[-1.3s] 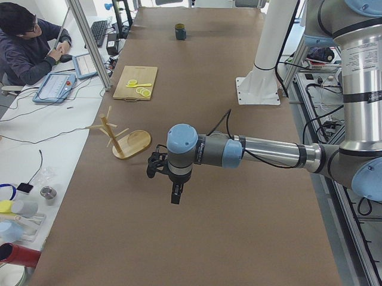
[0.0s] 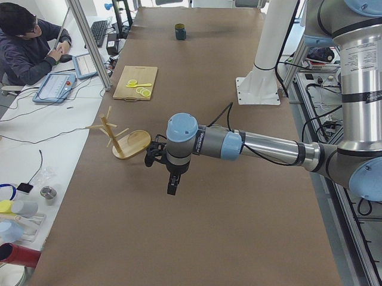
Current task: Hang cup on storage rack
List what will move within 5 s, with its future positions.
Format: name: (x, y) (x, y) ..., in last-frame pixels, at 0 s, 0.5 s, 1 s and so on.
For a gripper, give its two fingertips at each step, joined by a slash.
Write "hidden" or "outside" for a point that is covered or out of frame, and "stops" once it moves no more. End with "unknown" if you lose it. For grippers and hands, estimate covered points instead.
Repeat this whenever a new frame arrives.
dark teal mug with yellow inside: (180, 32) (180, 32) (180, 32) (180, 32) (180, 32) (180, 32) (179, 32) (175, 33) (171, 36) (168, 54) (174, 66)
robot's left gripper: (172, 192)/(178, 172) (156, 179)/(165, 160) (141, 176)/(153, 159) (140, 175)/(153, 158) (140, 174)/(153, 158) (140, 174)/(153, 157) (140, 174)/(153, 157) (140, 174)/(153, 158) (140, 174)/(153, 158) stops
robot's right gripper: (191, 4)/outside (186, 2)/outside (186, 5)/outside (183, 15)/(181, 11) (178, 21)/(177, 17) (178, 26)/(177, 22) (177, 27)/(177, 25) (175, 26)/(175, 26) (170, 29)/(170, 29) (167, 47)/(167, 47) (176, 61)/(177, 60)

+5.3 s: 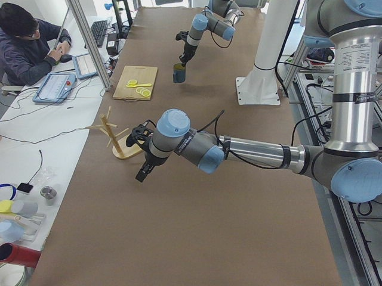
dark teal mug with yellow inside: (179, 73) (180, 79) (182, 84) stops
robot's left gripper: (141, 178)/(154, 161) (141, 180)/(154, 163) (141, 180)/(154, 163) (140, 179)/(153, 163) (140, 163)/(154, 148) (151, 140)/(163, 126) (156, 125)/(166, 113) (166, 110)/(175, 100) (171, 103)/(179, 95) (173, 99)/(180, 93) (175, 98)/(184, 92)
robot's right gripper: (183, 66)/(183, 66) (186, 75)/(187, 75) (185, 79)/(187, 78) (178, 75)/(186, 70) (169, 59)/(177, 52) (164, 42)/(168, 34) (167, 24)/(168, 17) (177, 8)/(175, 2) (185, 3)/outside stops

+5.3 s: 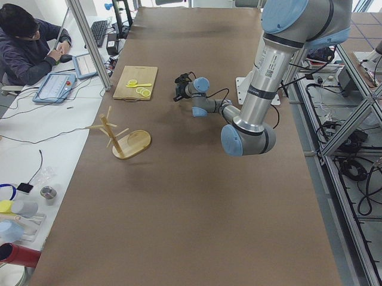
dark teal mug with yellow inside: (183, 87) (183, 87) (183, 87) (183, 87) (183, 87) (181, 85) (177, 82) (173, 79) (165, 77) (153, 75) (146, 74)
robot's left gripper: (175, 99)/(183, 94) (175, 98)/(182, 94) (175, 97)/(181, 94) (175, 96)/(180, 93) (176, 96)/(179, 93) (176, 95)/(178, 93) (177, 93)/(177, 93) (174, 90)/(174, 90) (165, 88)/(166, 87) (159, 84)/(159, 83) (153, 84)/(152, 84)

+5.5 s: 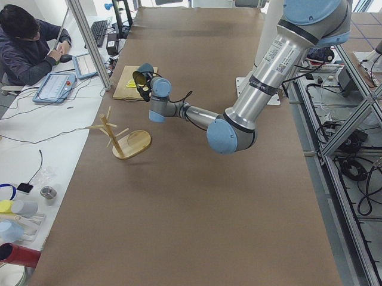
dark teal mug with yellow inside: (143, 74) (134, 75) (123, 82) (116, 89) (114, 96) (112, 103) (111, 107) (111, 110) (110, 112) (111, 113) (113, 113)
robot's left gripper: (153, 82)/(153, 82) (145, 78)/(145, 78) (133, 82)/(133, 81) (127, 90)/(126, 90) (126, 95)/(125, 95) (124, 102)/(123, 101) (124, 107)/(123, 107) (124, 109)/(124, 109) (130, 111)/(120, 109) (135, 113)/(121, 110) (147, 105)/(133, 99)

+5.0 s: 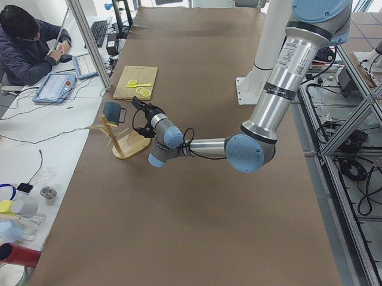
robot's left gripper: (148, 104)/(135, 98) (161, 100)/(155, 86) (159, 108)/(165, 92) (152, 120)/(165, 107) (140, 133)/(157, 125) (122, 151)/(141, 146) (120, 179)/(138, 170) (119, 192)/(135, 178) (124, 200)/(137, 183) (142, 214)/(149, 194) (154, 208)/(159, 187)

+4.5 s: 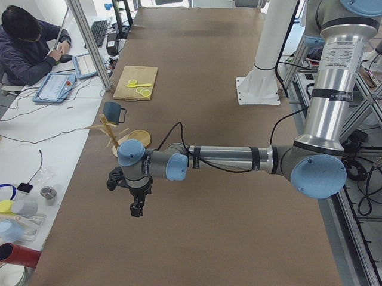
robot's left gripper: (141, 214)/(149, 194) (154, 208)/(158, 188) (157, 204)/(160, 183) (162, 199)/(167, 178) (166, 198)/(170, 177) stops
robot's right gripper: (189, 1)/outside (190, 1)/outside (191, 2)/outside (192, 2)/outside (195, 4)/outside (196, 5)/outside stops

